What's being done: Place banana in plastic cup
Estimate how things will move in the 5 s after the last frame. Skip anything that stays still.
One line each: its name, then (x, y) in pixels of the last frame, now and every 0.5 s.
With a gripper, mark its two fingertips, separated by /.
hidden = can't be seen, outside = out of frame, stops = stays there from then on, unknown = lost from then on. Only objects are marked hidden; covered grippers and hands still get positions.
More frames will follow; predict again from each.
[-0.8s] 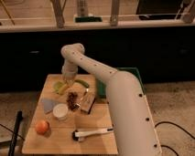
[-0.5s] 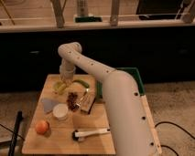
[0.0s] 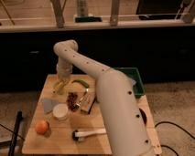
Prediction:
yellow banana: (60, 85) (57, 85) (56, 85) (55, 84) (55, 84) (55, 84) (56, 84) stops
robot's right gripper: (63, 86)/(62, 85) (60, 85)/(59, 85) (58, 85)/(57, 85) (57, 85)/(56, 85) (61, 87)/(53, 83) (66, 88)/(50, 80) (67, 87)/(50, 80) (67, 88)/(51, 80) (67, 87)/(51, 80) (67, 87)/(51, 79) (68, 86)/(52, 78)

